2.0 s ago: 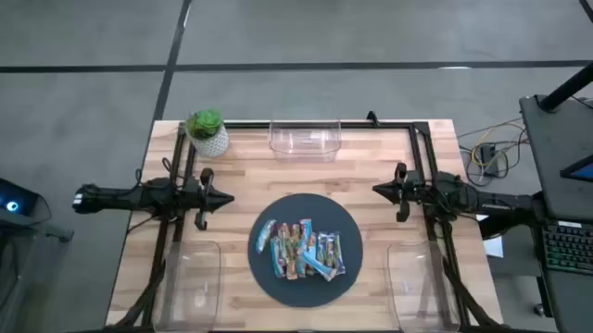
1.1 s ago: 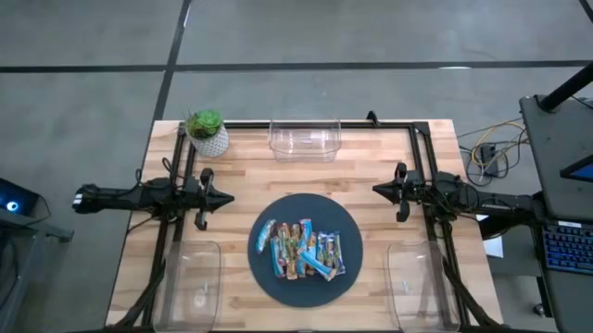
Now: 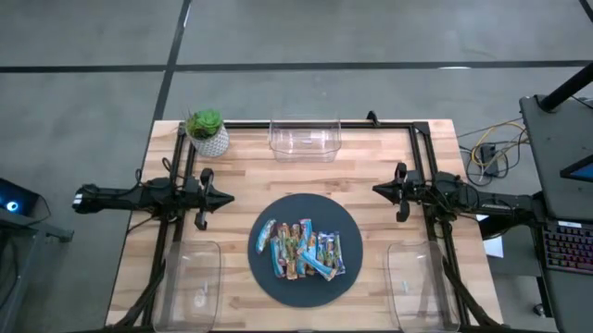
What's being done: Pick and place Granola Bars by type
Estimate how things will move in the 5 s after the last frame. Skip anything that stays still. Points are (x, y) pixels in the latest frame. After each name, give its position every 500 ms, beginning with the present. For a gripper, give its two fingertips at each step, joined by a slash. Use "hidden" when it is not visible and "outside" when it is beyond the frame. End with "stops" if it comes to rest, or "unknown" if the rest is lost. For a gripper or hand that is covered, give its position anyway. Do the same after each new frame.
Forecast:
robot's left gripper: (234, 201)/(234, 201) (234, 201)/(234, 201) (234, 201)/(234, 201) (234, 201)/(234, 201) (231, 195)/(231, 195) (229, 193)/(229, 193) (227, 190)/(227, 190) (223, 182)/(223, 182) (235, 176)/(235, 176) (236, 165)/(236, 165) (246, 168)/(246, 168)
robot's right gripper: (372, 188)/(372, 188) (372, 188)/(372, 188) (372, 188)/(372, 188) (372, 188)/(372, 188) (372, 188)/(372, 188) (373, 188)/(373, 188) (375, 183)/(375, 183) (391, 170)/(391, 170) (391, 159)/(391, 159) (379, 151)/(379, 151) (365, 154)/(365, 154)

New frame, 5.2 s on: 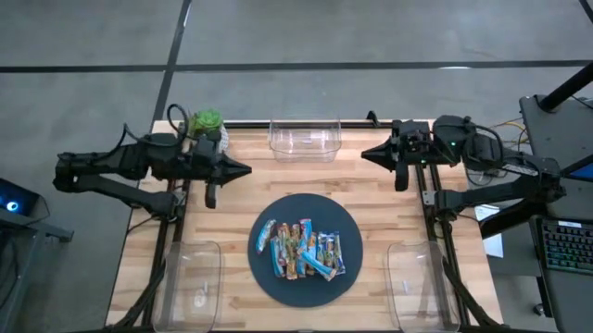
robot's left gripper: (251, 169)/(251, 169) (264, 175)/(264, 175) (277, 179)/(277, 179) (278, 181)/(278, 181) (276, 175)/(277, 181) (273, 174)/(276, 185) (268, 179)/(269, 191) (263, 183)/(265, 195) (268, 193)/(274, 202) (259, 206)/(268, 213) (259, 216)/(269, 223)
robot's right gripper: (360, 155)/(360, 155) (353, 158)/(353, 158) (344, 162)/(344, 162) (338, 165)/(338, 165) stops

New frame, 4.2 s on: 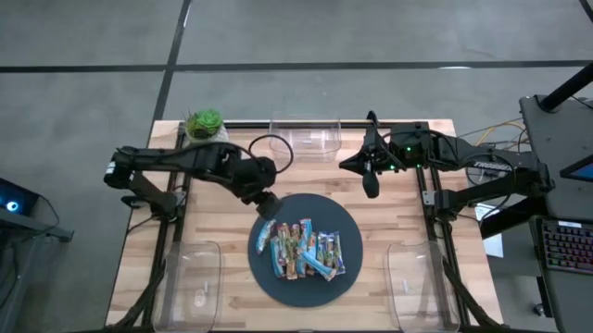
robot's left gripper: (266, 201)/(274, 208) (259, 210)/(268, 217) (261, 220)/(271, 227) (263, 223)/(273, 229) (259, 227)/(268, 233) (260, 230)/(270, 235) (262, 229)/(272, 234) (263, 233)/(271, 236) (265, 234)/(268, 236) (263, 233)/(266, 235) (261, 225)/(264, 226)

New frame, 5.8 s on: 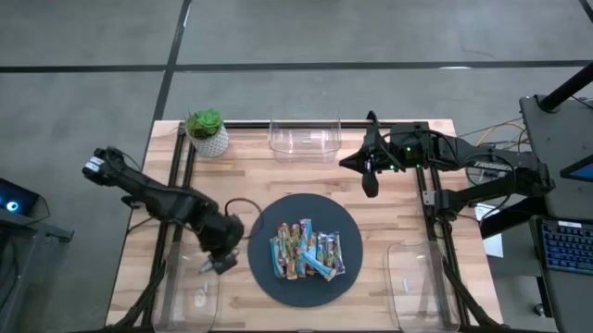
blue granola bar: (220, 260) (196, 267) (191, 257) (192, 256) (194, 257) (196, 259) stops
robot's left gripper: (220, 259)/(222, 262) (196, 262)/(197, 266) (193, 252)/(193, 256) (195, 254)/(194, 258) (191, 254)/(190, 262) (189, 256)/(188, 264) (196, 264)/(196, 264) (237, 249)/(237, 249) (259, 236)/(259, 236) (266, 233)/(266, 233) (274, 222)/(274, 222)

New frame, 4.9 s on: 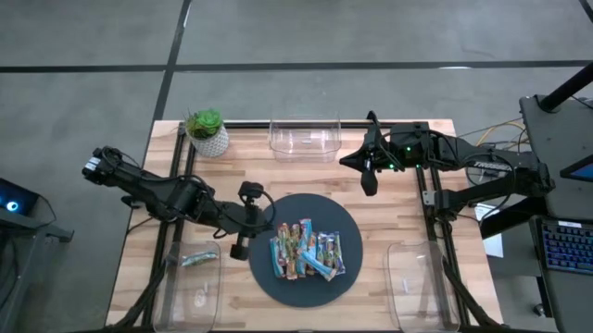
robot's left gripper: (273, 226)/(273, 226) (276, 219)/(276, 219) (277, 217)/(277, 217) (278, 208)/(278, 208) (277, 197)/(277, 197) (271, 189)/(271, 189) (266, 188)/(266, 188) (260, 185)/(260, 185) stops
robot's right gripper: (339, 162)/(339, 162) (339, 162)/(339, 162) (339, 162)/(339, 162) (339, 168)/(339, 168) (337, 185)/(337, 185) (326, 199)/(326, 199) (316, 211)/(316, 211) (310, 231)/(310, 231) (306, 254)/(306, 254) (313, 269)/(316, 260) (311, 272)/(315, 260)

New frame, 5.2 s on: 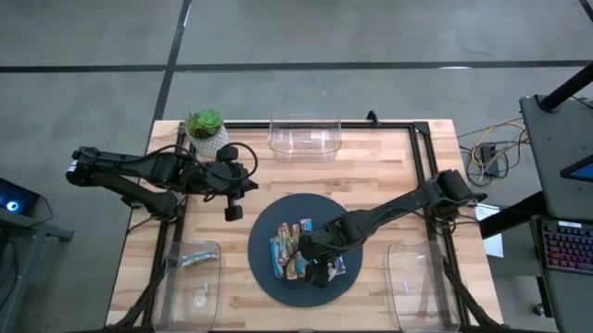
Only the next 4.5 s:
blue granola bar: (317, 265) (317, 265) (319, 265) (319, 262) (320, 260) (320, 229) (320, 199) (321, 169) (326, 137) (332, 115)
robot's left gripper: (257, 185)/(257, 185) (257, 185)/(257, 185) (257, 185)/(257, 185) (257, 185)/(257, 185) (257, 185)/(257, 185) (258, 186)/(258, 186) (267, 191)/(267, 191) (270, 162)/(270, 162) (268, 150)/(268, 150) (268, 150)/(268, 150)
robot's right gripper: (311, 272)/(315, 260) (313, 272)/(318, 260) (318, 270)/(322, 261) (319, 268)/(321, 265) (318, 264)/(319, 262) (315, 232)/(316, 230) (316, 197)/(317, 195) (318, 176)/(319, 175) (325, 144)/(326, 143) (321, 118)/(322, 118)

